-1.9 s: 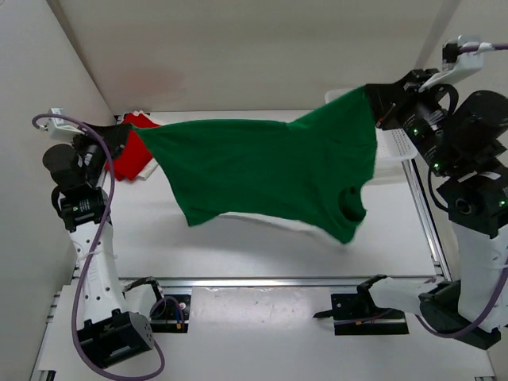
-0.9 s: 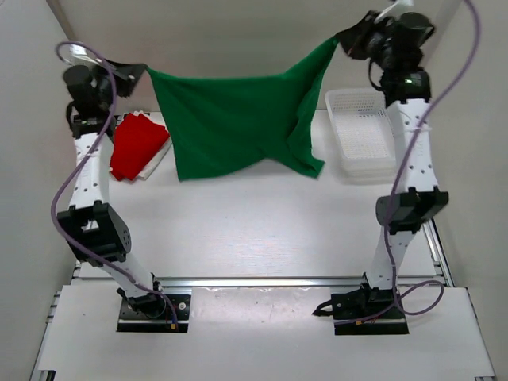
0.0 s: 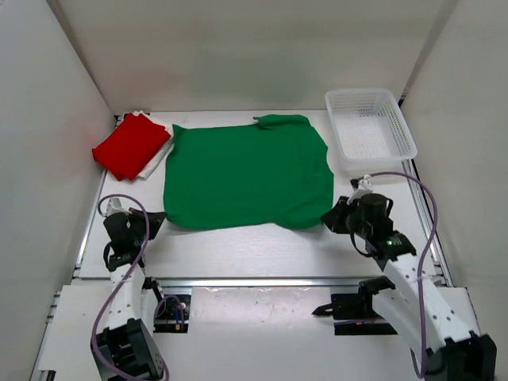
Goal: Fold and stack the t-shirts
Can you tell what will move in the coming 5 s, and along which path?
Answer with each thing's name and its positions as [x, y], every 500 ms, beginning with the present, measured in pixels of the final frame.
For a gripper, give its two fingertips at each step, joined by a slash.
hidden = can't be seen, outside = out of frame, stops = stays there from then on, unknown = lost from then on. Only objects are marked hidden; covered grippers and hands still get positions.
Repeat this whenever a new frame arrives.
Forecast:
green t-shirt: [248, 173] [248, 179] [249, 173] [249, 166] [249, 165] [249, 165] [250, 165] [252, 177] [254, 191] stops
robot's left gripper: [164, 213]/[164, 213] [166, 211]/[166, 211] [165, 187]/[165, 187] [164, 174]/[164, 174] [156, 174]/[158, 170] [165, 210]/[169, 203] [171, 199]/[171, 199] [167, 208]/[167, 208] [161, 237]/[171, 223] [197, 218]/[197, 218] [233, 221]/[233, 221]
robot's right gripper: [321, 217]/[323, 217] [320, 232]/[322, 233] [325, 180]/[327, 181] [318, 154]/[320, 155] [313, 147]/[317, 149] [325, 203]/[333, 208] [331, 196]/[333, 197] [337, 216]/[338, 217] [331, 235]/[340, 243] [308, 217]/[310, 218] [299, 218]/[301, 218]

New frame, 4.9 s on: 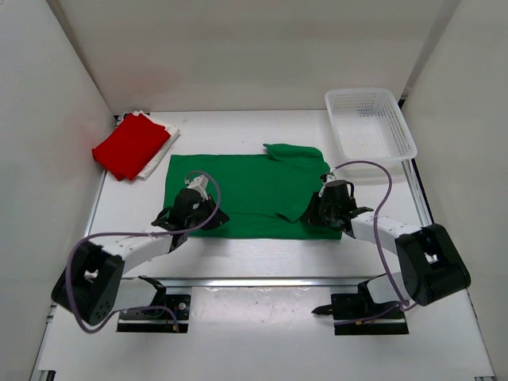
robot's left gripper: [228, 217]/[228, 217] [235, 231]/[235, 231] [236, 228]/[236, 228] [239, 229]/[239, 229] [230, 230]/[230, 230] [229, 226]/[229, 226] [214, 234]/[214, 234] [219, 226]/[219, 226] [227, 229]/[227, 229] stops
robot's right gripper: [301, 217]/[303, 218] [291, 212]/[293, 213] [285, 171]/[286, 171] [287, 212]/[289, 212] [275, 185]/[277, 186] [297, 210]/[299, 211] [319, 230]/[322, 231] [303, 165]/[306, 166] [292, 151]/[303, 151] [299, 161]/[301, 161] [298, 160]/[308, 160]

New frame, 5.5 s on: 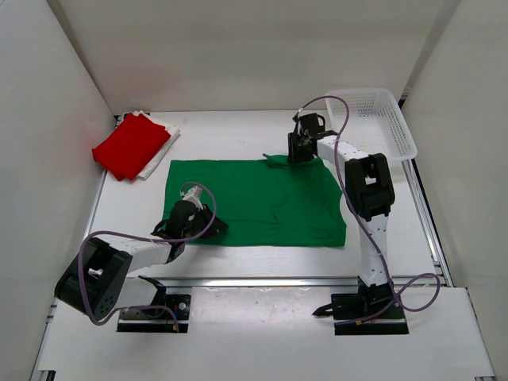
robot's left gripper: [227, 225]/[227, 225] [228, 225]/[228, 225] [226, 226]/[226, 226] [226, 226]/[226, 226] [226, 226]/[226, 226] [226, 223]/[226, 223] [226, 224]/[226, 224] [225, 225]/[225, 225] [208, 194]/[210, 192] [180, 166]/[186, 161] [166, 161]/[173, 156]
robot's right gripper: [289, 161]/[296, 161] [294, 167]/[297, 167] [307, 145]/[315, 146] [304, 161]/[307, 161] [300, 198]/[309, 198] [305, 184]/[314, 185] [298, 185]/[306, 187] [299, 179]/[301, 180] [309, 146]/[310, 146] [307, 137]/[309, 137] [305, 138]/[306, 138]

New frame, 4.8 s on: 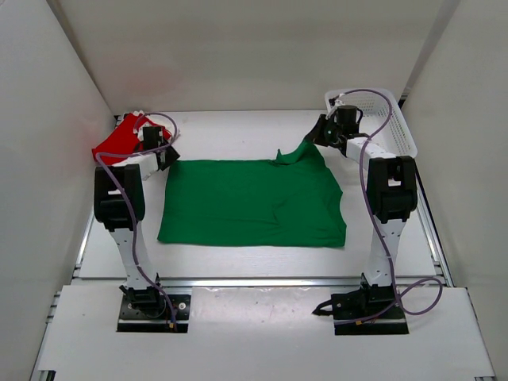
green t-shirt: [254, 201] [254, 201] [254, 201] [253, 202] [253, 206] [253, 212] [254, 214] stops
robot's left gripper: [170, 162]/[176, 157] [169, 161]/[175, 157] [173, 160]/[173, 160] [173, 163]/[173, 163] [168, 173]/[168, 173] [163, 177]/[163, 177] [163, 202]/[164, 200] [186, 185]/[190, 182] [175, 203]/[178, 199] [172, 199]/[174, 195] [177, 192]/[179, 188]
robot's right gripper: [306, 137]/[307, 138] [303, 142]/[305, 143] [303, 140]/[305, 140] [311, 149]/[312, 150] [318, 167]/[320, 168] [329, 179]/[330, 179] [333, 216]/[335, 217] [321, 203]/[323, 203] [289, 197]/[299, 197] [287, 205]/[290, 205] [280, 232]/[288, 231]

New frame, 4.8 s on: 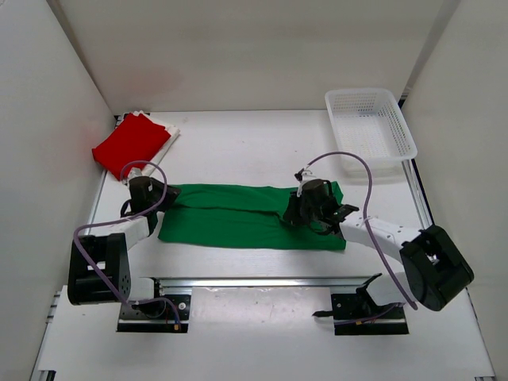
robot's left gripper: [177, 193]/[179, 189] [177, 189]/[180, 186] [177, 195]/[178, 192] [169, 191]/[171, 188] [167, 185]/[171, 180] [170, 189]/[173, 185] [179, 194]/[181, 191] [176, 200]/[176, 198] [197, 192]/[199, 191] [206, 224]/[208, 223] [218, 222]/[220, 222]
robot's right gripper: [283, 217]/[287, 216] [290, 215]/[293, 215] [303, 218]/[305, 218] [312, 226]/[315, 226] [323, 191]/[330, 195] [334, 193]/[337, 195] [305, 193]/[307, 193] [281, 233]/[283, 233] [283, 212]/[285, 212] [279, 227]/[281, 227] [298, 203]/[300, 204]

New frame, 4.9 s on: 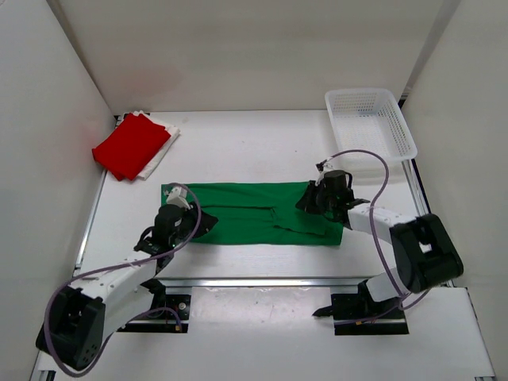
green t-shirt: [250, 214] [243, 194] [233, 178] [239, 179] [254, 182] [266, 185] [271, 186] [269, 191] [268, 188] [270, 176] [271, 174]
robot's left gripper: [214, 219]/[216, 218] [224, 225]/[227, 225] [215, 226]/[218, 226] [205, 225]/[209, 224] [207, 226]/[211, 225] [220, 235]/[229, 234] [223, 242]/[233, 243] [230, 253]/[230, 253] [236, 219]/[236, 219] [239, 173]/[239, 173] [234, 174]/[240, 172]
robot's right gripper: [296, 205]/[298, 205] [267, 148]/[269, 149] [266, 130]/[274, 130] [241, 218]/[251, 217] [242, 209]/[244, 209] [294, 216]/[303, 218] [289, 252]/[296, 253] [290, 264]/[292, 265] [301, 230]/[303, 231] [303, 183]/[305, 184] [300, 173]/[307, 176]

